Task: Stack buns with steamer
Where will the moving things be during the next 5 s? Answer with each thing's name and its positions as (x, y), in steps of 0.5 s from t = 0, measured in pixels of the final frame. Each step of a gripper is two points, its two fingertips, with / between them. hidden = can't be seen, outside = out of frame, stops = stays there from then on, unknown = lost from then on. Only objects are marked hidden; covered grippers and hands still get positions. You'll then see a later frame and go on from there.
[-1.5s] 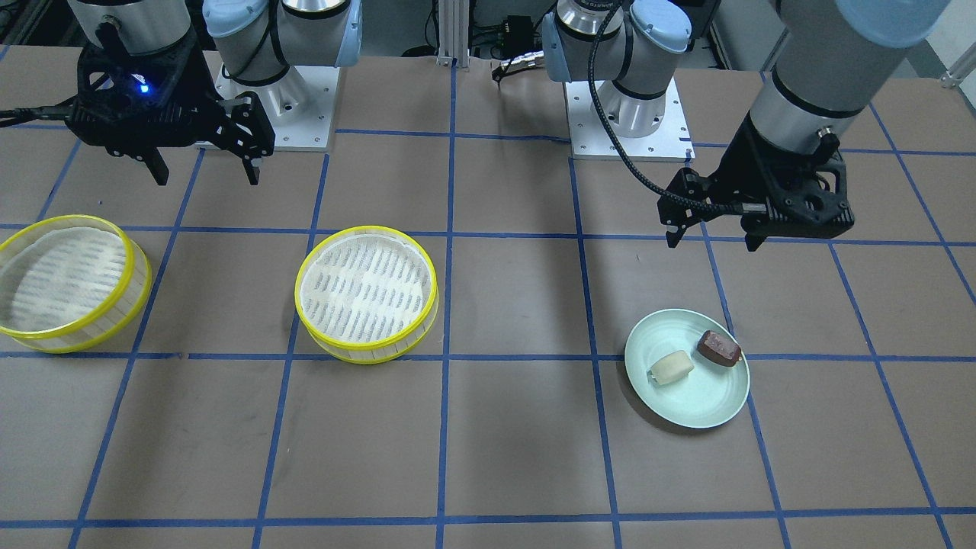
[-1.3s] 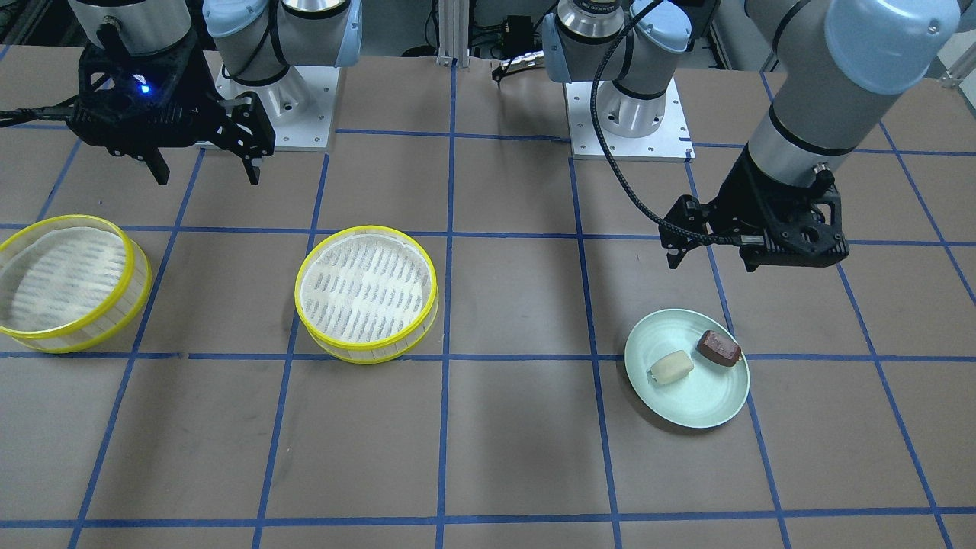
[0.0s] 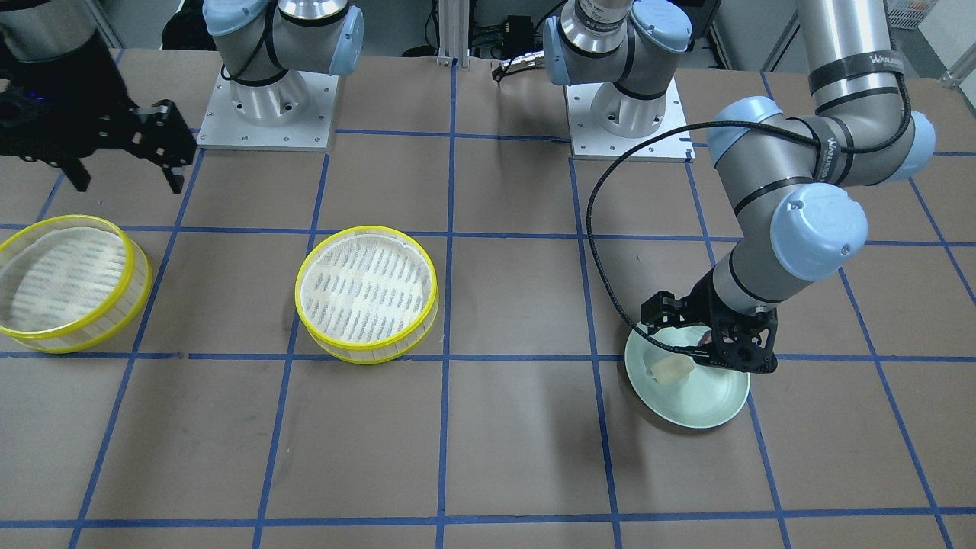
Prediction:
yellow-rimmed steamer tray: (69, 284) (69, 284) (69, 284) (69, 284) (69, 284) (46, 267) (64, 253) (148, 248) (233, 243) (307, 255) (332, 262)
white bun: (669, 368) (669, 368) (669, 368) (622, 353) (560, 335) (472, 298) (412, 272) (402, 265) (392, 258) hidden hidden
robot's left gripper: (709, 337)/(651, 329) (695, 359)/(641, 350) (679, 364)/(649, 359) (672, 360)/(665, 359) (576, 330)/(571, 329) (454, 277)/(449, 276) (409, 261)/(405, 261) (418, 265)/(394, 266) (460, 277)/(404, 281) (594, 305)/(532, 304) (705, 322)/(642, 315)
robot's right gripper: (174, 188)/(88, 187) outside outside (8, 275)/outside (7, 284)/outside outside outside (109, 229)/(102, 229) (161, 224)/(154, 224) (235, 239)/(229, 239) (267, 259)/(261, 259)

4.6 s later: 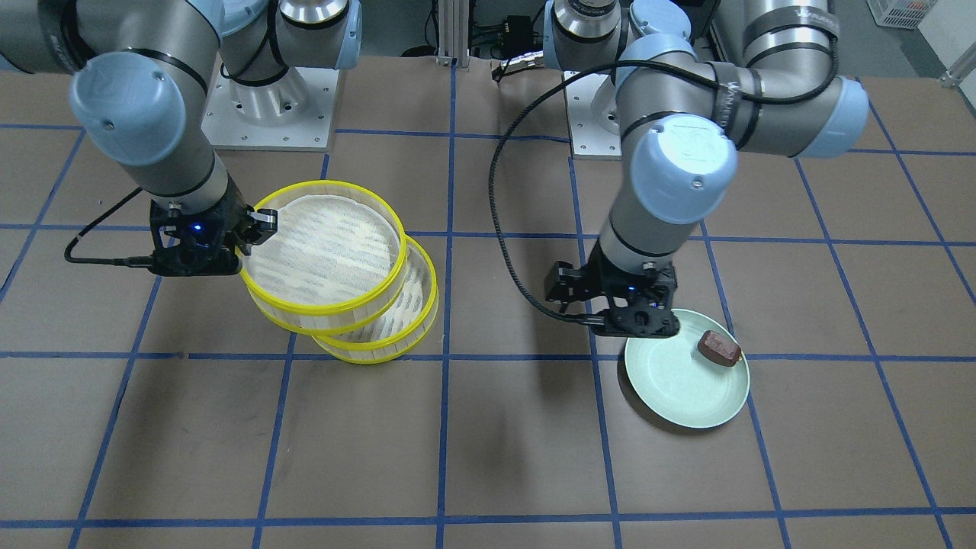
yellow-rimmed steamer tray: (323, 258) (335, 263) (346, 268) (358, 273) stops
brown bun: (718, 348) (718, 348) (718, 348) (718, 348) (720, 350) (702, 344) (622, 309) (542, 274) (466, 246) (411, 247) (385, 260)
robot's left gripper: (624, 309)/(561, 307) (722, 324)/(660, 317) (742, 327)/(686, 325) (734, 337)/(681, 335) (727, 344)/(690, 343) (726, 341)/(718, 341) (708, 322)/(703, 322) (605, 273)/(601, 273) (460, 226)/(456, 226) (401, 230)/(398, 229) (410, 240)/(390, 236)
robot's right gripper: (246, 245)/(240, 245) (271, 263)/(265, 264) (285, 276)/(280, 277) (285, 278)/(279, 279) (297, 277)/(291, 278) (305, 278)/(273, 281) (254, 213)/(169, 216) (236, 173)/(150, 171) stops

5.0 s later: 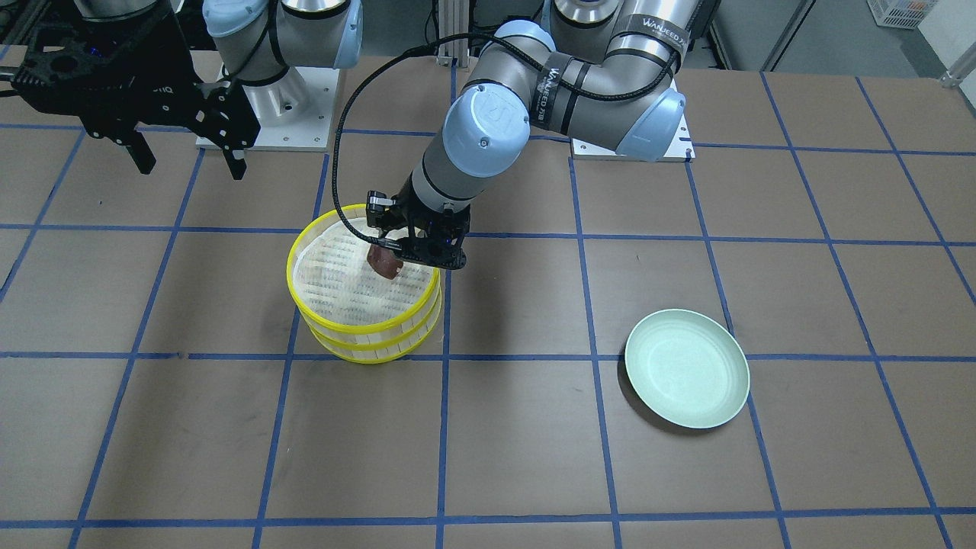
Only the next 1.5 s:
brown bun: (384, 261) (378, 265) (372, 270) (366, 274)
robot's left gripper: (413, 240)/(389, 236) (488, 249)/(426, 244) (613, 251)/(541, 243) (715, 218)/(638, 214)
robot's right gripper: (239, 176)/(156, 170) (260, 190)/(185, 186) (244, 179)/(164, 173) (236, 168)/(153, 161)

